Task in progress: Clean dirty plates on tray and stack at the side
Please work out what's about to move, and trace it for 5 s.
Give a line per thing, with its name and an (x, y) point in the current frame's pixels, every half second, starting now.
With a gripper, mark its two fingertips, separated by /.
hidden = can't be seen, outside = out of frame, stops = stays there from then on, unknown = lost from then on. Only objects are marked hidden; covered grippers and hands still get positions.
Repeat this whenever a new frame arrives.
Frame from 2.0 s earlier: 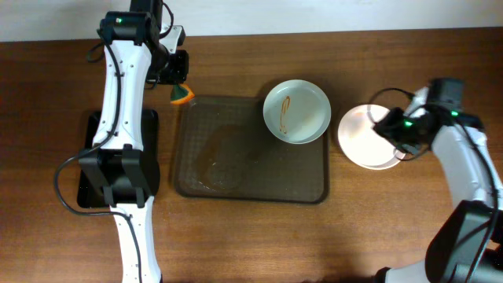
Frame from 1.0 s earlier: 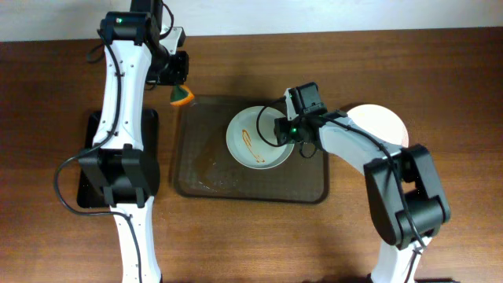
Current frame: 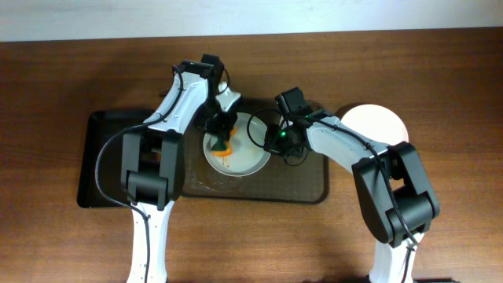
pale blue-white plate: (237, 144) (237, 144) (237, 144) (237, 144) (237, 144) (237, 144) (237, 144) (251, 133) (265, 121) (279, 110) (330, 117)
green and orange sponge: (223, 142) (218, 150) (221, 162) (222, 160) (218, 156) (215, 156) (212, 156) (206, 131) (200, 106) (193, 82) (184, 87)
robot's left gripper: (229, 139)/(229, 139) (223, 127)/(223, 127) (238, 157)/(238, 157) (234, 129)/(234, 129) (228, 125)/(228, 125) (235, 164)/(235, 164) (212, 152)/(212, 152) (220, 81)/(220, 81) (201, 65)/(201, 65) (194, 69)/(194, 69) (193, 74)/(193, 74)
robot's right gripper: (268, 147)/(269, 148) (268, 147)/(268, 147) (268, 147)/(268, 147) (268, 147)/(268, 147) (268, 147)/(268, 147) (268, 147)/(268, 147) (268, 147)/(268, 147) (261, 141)/(271, 143) (283, 129)/(283, 129) (301, 113)/(301, 113) (299, 129)/(299, 129)

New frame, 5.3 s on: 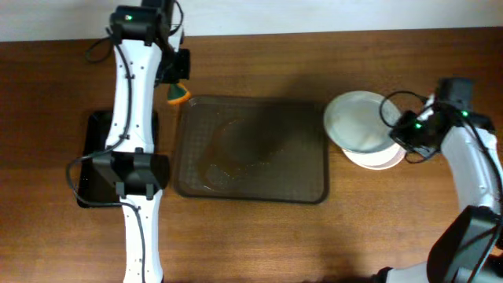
pale blue-white plate: (361, 122) (367, 129) (373, 136) stops
green and orange sponge: (178, 90) (150, 122) (122, 154) stops
robot's left gripper: (179, 80)/(179, 80) (138, 85)/(138, 85) (113, 149)/(129, 144) (85, 92)/(128, 80) (86, 93)/(129, 82) (87, 93)/(129, 82) (87, 94)/(129, 82) (87, 94)/(129, 82) (80, 119)/(132, 116) (120, 181)/(164, 180) (120, 181)/(164, 180)
robot's right gripper: (392, 134)/(392, 135) (385, 140)/(409, 159) (353, 116)/(382, 127) (371, 98)/(406, 107) (395, 121)/(446, 127) (368, 154)/(412, 152) (354, 171)/(393, 169) stops

